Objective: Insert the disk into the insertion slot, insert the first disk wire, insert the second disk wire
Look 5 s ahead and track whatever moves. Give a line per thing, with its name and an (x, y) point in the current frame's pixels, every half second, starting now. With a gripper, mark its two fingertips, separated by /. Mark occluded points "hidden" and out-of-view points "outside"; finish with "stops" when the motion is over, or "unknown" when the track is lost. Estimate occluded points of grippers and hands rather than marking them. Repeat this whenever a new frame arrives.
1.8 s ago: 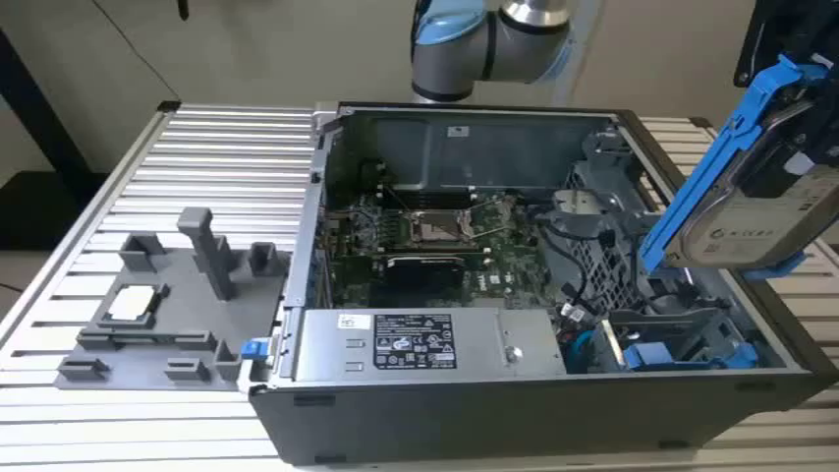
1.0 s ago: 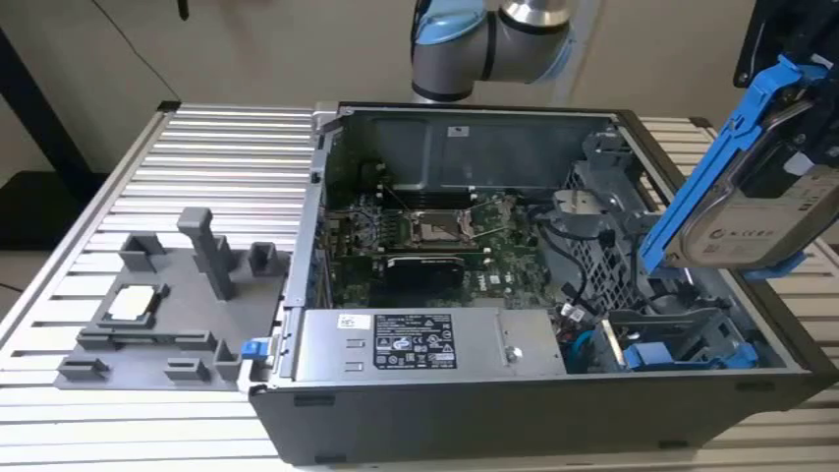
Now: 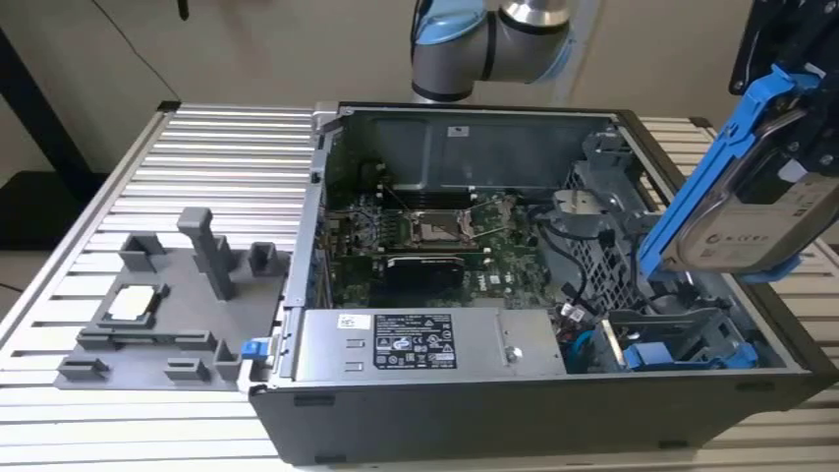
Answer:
hard disk in blue caddy: (763, 187) (757, 196) (751, 205) (745, 214) (738, 224) (731, 234) (724, 244) (717, 254) (709, 264) (705, 271) (701, 277)
gripper: (730, 174)/(752, 197) (724, 184)/(744, 207) (718, 193)/(738, 216) (713, 202)/(732, 225) (709, 211)/(728, 234) (705, 219)/(723, 242) (700, 230)/(719, 254) (697, 243)/(716, 266) (692, 252)/(711, 276) (688, 259)/(706, 282) (686, 262)/(703, 286)

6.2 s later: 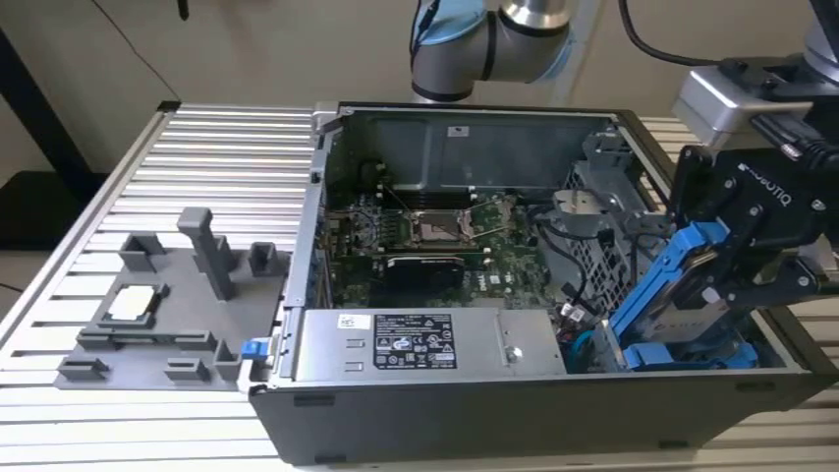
hard disk in blue caddy: (691, 292) (685, 300) (681, 305) (678, 309) (664, 333) (653, 351) stops
gripper: (673, 279)/(689, 303) (668, 286)/(683, 309) (663, 292)/(678, 316) (660, 296)/(675, 319) (660, 295)/(676, 320) (657, 287)/(682, 324) (669, 271)/(695, 309) (677, 260)/(705, 298) (684, 253)/(713, 291) (701, 249)/(731, 286) (717, 244)/(748, 281)

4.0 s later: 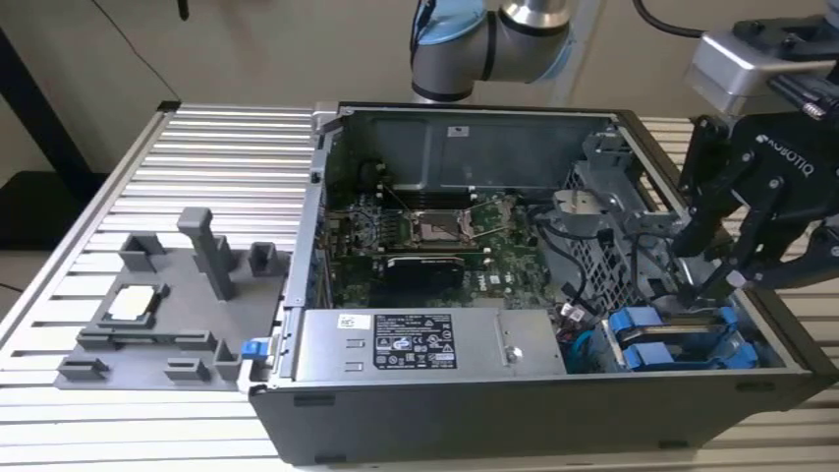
gripper: (684, 253)/(713, 291) (701, 249)/(731, 286) (717, 244)/(748, 281) (706, 232)/(735, 265) (698, 226)/(725, 258) (704, 230)/(733, 262) (711, 234)/(741, 265) (710, 233)/(740, 264) (708, 234)/(737, 264) stops

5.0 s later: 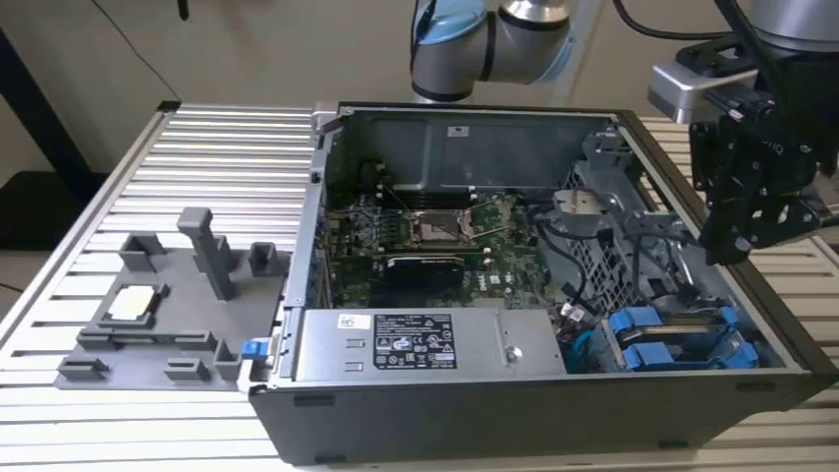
gripper: (711, 239)/(732, 260) (717, 245)/(725, 254) (717, 246)/(725, 253) (716, 250)/(724, 257) (716, 259)/(723, 267) (717, 270)/(724, 278) (719, 281)/(727, 290) (721, 291)/(729, 300) (714, 284)/(721, 293) (712, 284)/(719, 293) (715, 290)/(722, 300)

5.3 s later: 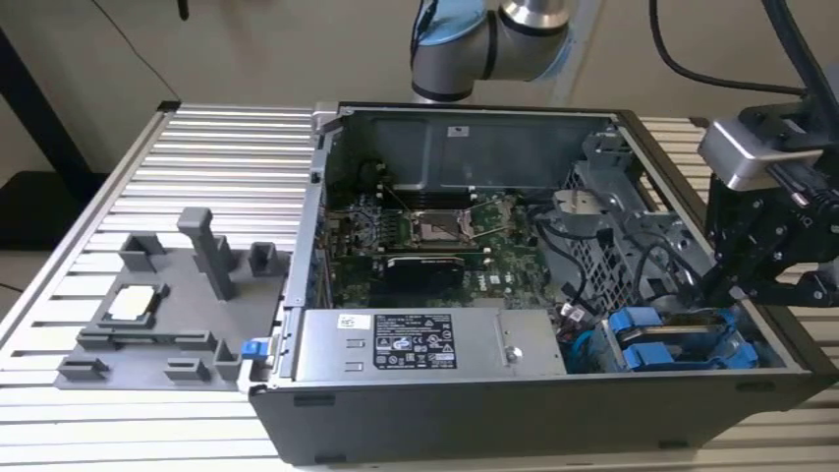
gripper: (713, 289)/(719, 298) (711, 292)/(717, 301) (708, 295)/(714, 304) (707, 297)/(713, 306) (707, 298)/(713, 307) (707, 299)/(712, 308) (706, 300)/(712, 309) (706, 300)/(711, 309) (705, 302)/(710, 311) stops

